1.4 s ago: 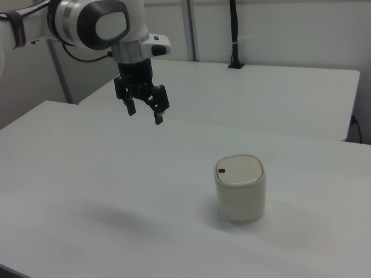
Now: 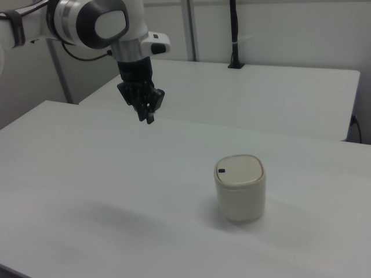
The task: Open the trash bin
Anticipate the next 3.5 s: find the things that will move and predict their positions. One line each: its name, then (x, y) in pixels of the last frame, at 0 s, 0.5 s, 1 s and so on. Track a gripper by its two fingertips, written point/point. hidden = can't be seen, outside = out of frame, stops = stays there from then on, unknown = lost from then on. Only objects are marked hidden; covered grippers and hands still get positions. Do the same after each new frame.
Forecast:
gripper: (152, 122)/(144, 120) (175, 116)/(175, 116) (215, 137)/(215, 137) (225, 163)/(224, 163) (228, 168)/(228, 168) (223, 151)/(222, 151) (164, 126)/(161, 125) (140, 118)/(118, 113)

